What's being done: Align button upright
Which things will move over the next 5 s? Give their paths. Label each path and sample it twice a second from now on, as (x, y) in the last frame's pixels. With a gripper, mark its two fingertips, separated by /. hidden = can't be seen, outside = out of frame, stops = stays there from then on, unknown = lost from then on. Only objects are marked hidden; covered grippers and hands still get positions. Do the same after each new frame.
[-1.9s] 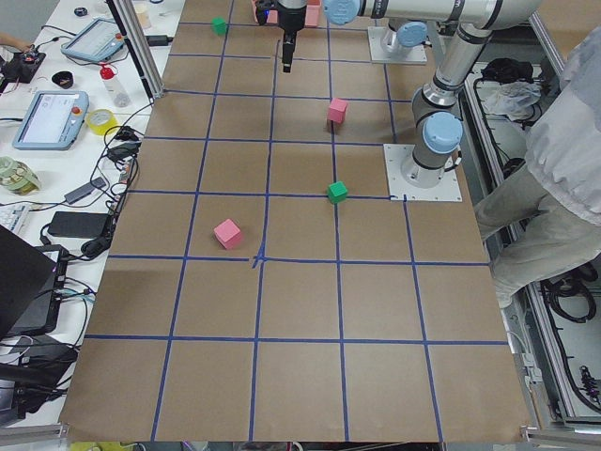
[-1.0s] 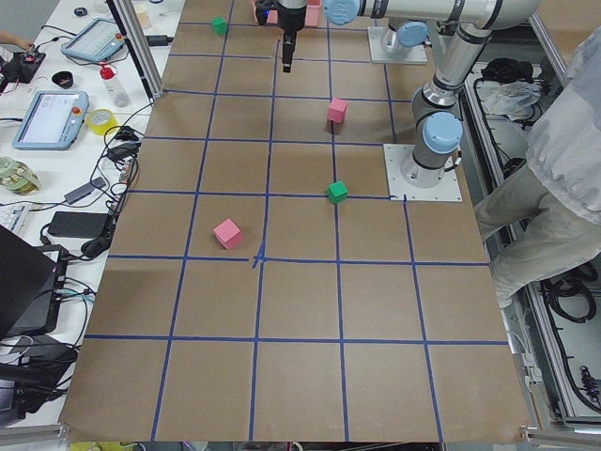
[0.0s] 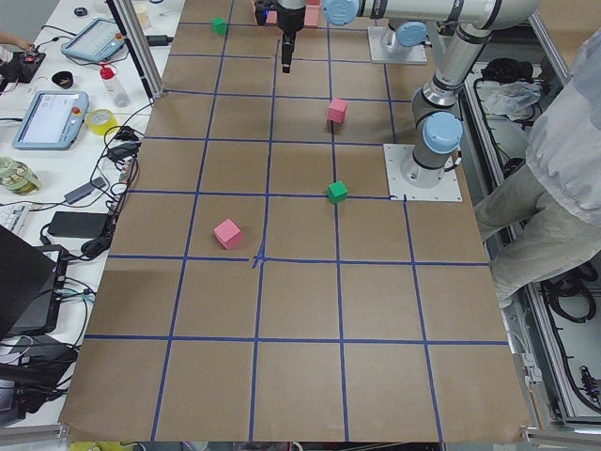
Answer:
robot's right gripper: outside outside outside outside outside outside (284, 4)/outside (283, 8)/outside (283, 10)/outside (284, 12)/(287, 2) (286, 12)/(287, 6)

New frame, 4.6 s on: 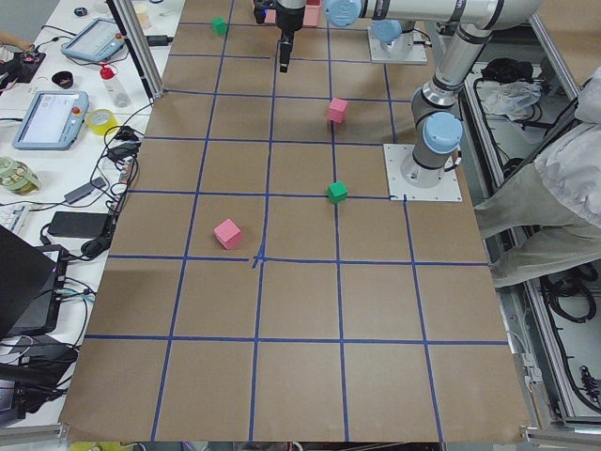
yellow push button with black base: hidden hidden hidden hidden hidden (257, 38) (252, 76) (254, 85) (256, 93) stops
robot's right gripper: (284, 12)/(287, 2) (286, 11)/(287, 6) outside outside outside (255, 44)/(256, 37) (253, 82)/(254, 75) (256, 96)/(256, 90) (257, 99)/(256, 93) (258, 98)/(256, 87) (265, 70)/(259, 57)

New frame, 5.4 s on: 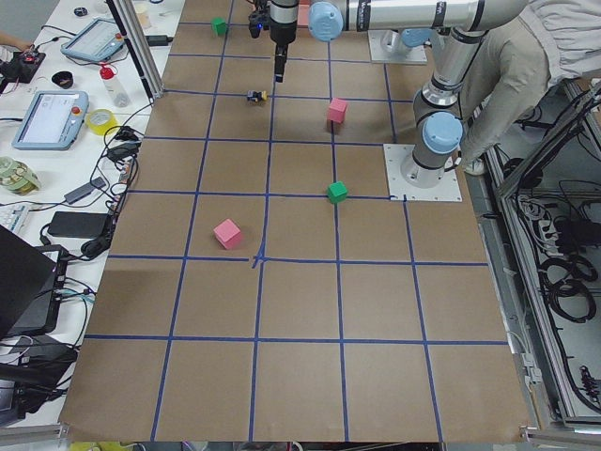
yellow push button with black base: (256, 96) (256, 96) (256, 96) (256, 96) (256, 96) (256, 96) (256, 95) (256, 94) (246, 86) (260, 81) hidden
robot's left gripper: (279, 84)/(281, 66) (278, 89)/(277, 72) (274, 91)/(272, 75) (268, 95)/(267, 79) (266, 104)/(266, 88) (265, 105)/(266, 91) (263, 102)/(264, 92) (261, 99)/(262, 93) (253, 91)/(254, 84) (266, 82)/(265, 75) (284, 77)/(278, 71)
robot's right gripper: (269, 28)/(263, 15) (281, 2)/outside outside outside stops

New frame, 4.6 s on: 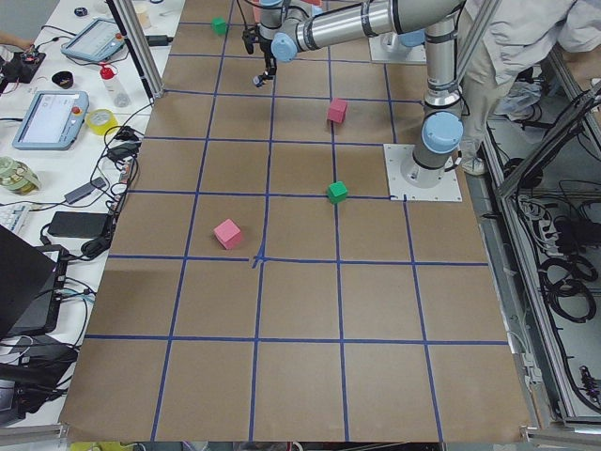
yellow push button with black base: (262, 80) hidden hidden hidden hidden hidden hidden (274, 88) stops
robot's left gripper: (269, 81)/(267, 73) (284, 76)/(278, 70) (277, 78)/(270, 73) (277, 79)/(270, 74) (280, 84)/(273, 78) (283, 86)/(272, 77) (271, 88)/(256, 72) (266, 91)/(258, 72) (276, 75)/(276, 57) (284, 65)/(284, 47) (284, 62)/(284, 44)

